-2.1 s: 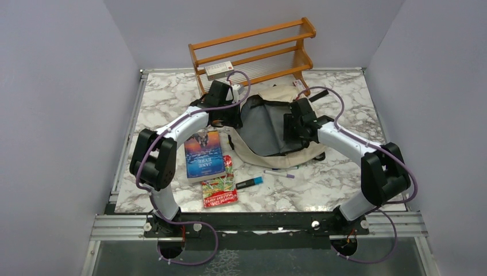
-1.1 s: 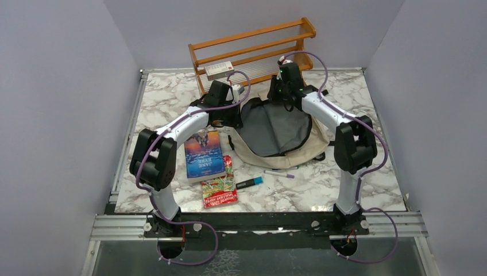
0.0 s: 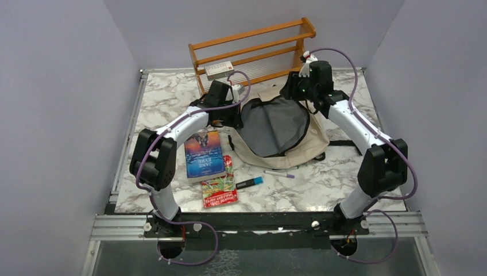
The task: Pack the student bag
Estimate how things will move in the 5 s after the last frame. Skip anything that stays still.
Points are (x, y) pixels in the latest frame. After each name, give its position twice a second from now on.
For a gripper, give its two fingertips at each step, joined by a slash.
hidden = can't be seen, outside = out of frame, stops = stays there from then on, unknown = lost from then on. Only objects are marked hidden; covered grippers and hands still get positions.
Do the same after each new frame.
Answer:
beige backpack with grey lining: (279, 128) (279, 127) (279, 127) (279, 125) (289, 124) (286, 126) stops
robot's left gripper: (243, 126)/(243, 126) (244, 126)/(244, 126) (243, 126)/(243, 126) (243, 127)/(243, 127) (242, 127)/(242, 127) (234, 120)/(243, 121) (185, 132)/(202, 126) (179, 158)/(195, 148) (189, 160)/(196, 155) (194, 156)/(197, 154) (195, 155)/(197, 153)
robot's right gripper: (279, 92)/(289, 92) (265, 121)/(278, 116) (275, 129)/(284, 125) (283, 117)/(283, 117) (304, 106)/(304, 106) (296, 113)/(296, 113) (286, 120)/(294, 119) (272, 114)/(281, 113) (232, 135)/(240, 134) (222, 150)/(234, 151) (219, 152)/(228, 154)

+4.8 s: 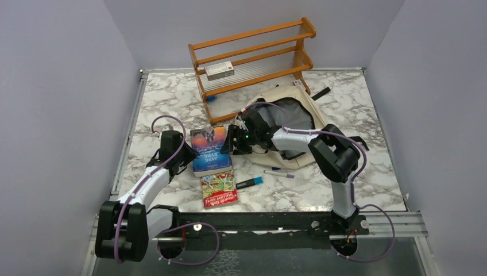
blue Jane Eyre book: (211, 151) (210, 150) (212, 150) (218, 151) (230, 150) (243, 150) (243, 152) (242, 152) (247, 151) (251, 151) (252, 152)
robot's left gripper: (194, 155)/(197, 153) (195, 155)/(197, 153) (193, 158)/(199, 153) (187, 141)/(201, 134) (194, 121)/(211, 123) (211, 126)/(222, 138) (211, 127)/(222, 139) (211, 127)/(222, 139) (212, 127)/(223, 141) (221, 130)/(227, 150) (226, 135)/(230, 155)
robot's right gripper: (221, 152)/(232, 154) (219, 151)/(225, 153) (219, 149)/(224, 150) (223, 141)/(227, 141) (236, 139)/(239, 137) (247, 145)/(250, 142) (245, 146)/(248, 142) (244, 149)/(248, 145) (250, 147)/(253, 143) (258, 144)/(258, 139) (260, 152)/(259, 146)

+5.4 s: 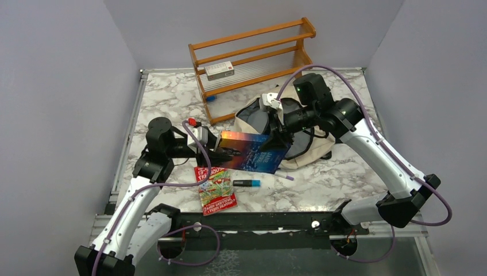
blue Jane Eyre book: (252, 152) (251, 146) (237, 127) (221, 123) (215, 125) (215, 127) (223, 123) (236, 119) (253, 115) (262, 111) (269, 113)
robot's left gripper: (233, 148)/(233, 157) (233, 145)/(234, 150) (222, 133)/(226, 135) (209, 129)/(214, 130) (205, 129)/(210, 129) (205, 133)/(210, 132) (212, 129)/(217, 128) (232, 125)/(236, 123) (245, 120)/(248, 118) (257, 114)/(261, 111) (268, 117)/(271, 115)
robot's right gripper: (259, 149)/(258, 142) (258, 145)/(259, 131) (263, 122)/(277, 109) (269, 133)/(285, 126) (273, 133)/(286, 125) (279, 129)/(282, 127) (282, 124)/(282, 124) (282, 117)/(282, 117) (281, 109)/(281, 109) stops

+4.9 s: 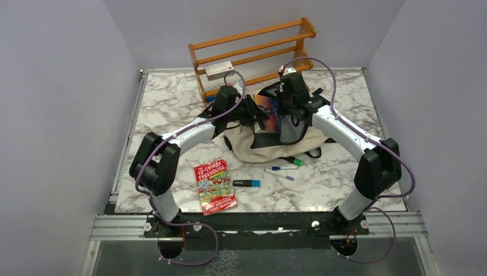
beige backpack with grey lining: (278, 124) (278, 124) (279, 123) (279, 123) (278, 123) (271, 124) (261, 127) (266, 126) (273, 124) (276, 128) (277, 126)
blue Jane Eyre book: (268, 114) (275, 111) hidden hidden hidden hidden (267, 126) (273, 123) (280, 120) hidden hidden
robot's left gripper: (266, 118)/(269, 116) (277, 115)/(280, 113) (290, 116)/(292, 115) (287, 119)/(294, 115) (274, 122)/(289, 119) (258, 121)/(275, 119) (241, 119)/(258, 119) (238, 116)/(253, 116) (200, 130)/(219, 122) (189, 164)/(207, 151) (188, 184)/(204, 169)
robot's right gripper: (279, 107)/(279, 107) (277, 106)/(277, 106) (278, 107)/(278, 107) (279, 107)/(279, 107) (280, 106)/(280, 106) (273, 105)/(273, 105) (272, 109)/(272, 109) (278, 108)/(278, 108) (291, 100)/(293, 100) (271, 106)/(281, 104) (231, 164)/(238, 161)

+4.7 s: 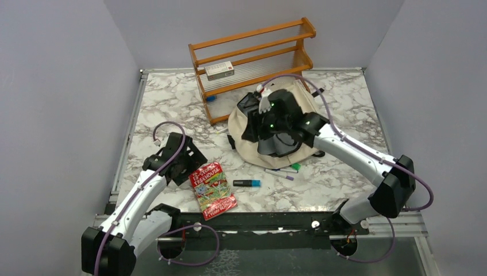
red Treehouse book: (212, 191) (212, 191) (215, 189) (215, 173) (215, 165) (217, 160) (219, 158) (221, 157) (218, 143) (220, 122) (230, 123)
robot's left gripper: (189, 176)/(205, 162) (189, 190)/(204, 176) (195, 184)/(208, 172) (196, 172)/(209, 162) (195, 160)/(211, 150) (198, 168)/(213, 158) (204, 166)/(218, 156) (213, 163)/(219, 158) (215, 152)/(217, 151) (211, 122)/(213, 122) (222, 123)/(224, 124)
robot's right gripper: (243, 136)/(252, 132) (222, 177)/(229, 174) (222, 182)/(229, 180) (220, 166)/(224, 165) (219, 153)/(228, 150) (226, 154)/(228, 153) (230, 152)/(230, 152) (231, 152)/(231, 152) (231, 148)/(235, 148) (247, 123)/(255, 118) (259, 126)/(266, 113)

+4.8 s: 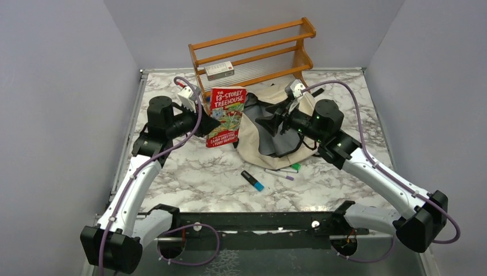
red Treehouse book: (226, 117) (236, 133) (246, 148) (248, 148) (249, 147) (252, 145) (255, 140) (255, 135) (255, 132) (257, 133) (256, 124)
robot's left gripper: (218, 120)/(220, 121) (235, 139)/(236, 141) (240, 150)/(241, 152) (242, 148)/(242, 151) (238, 134)/(243, 153) (222, 123)/(236, 148) (223, 118)/(237, 143) (238, 130)/(243, 144) (241, 133)/(245, 148) (244, 139)/(245, 143) (249, 129)/(250, 131)
robot's right gripper: (256, 119)/(264, 109) (256, 131)/(258, 114) (256, 148)/(255, 131) (254, 148)/(254, 140) (257, 150)/(257, 147) (266, 132)/(265, 128) (272, 138)/(272, 134) (271, 131)/(270, 127) (272, 129)/(271, 125) (272, 128)/(271, 123) (274, 107)/(284, 96)

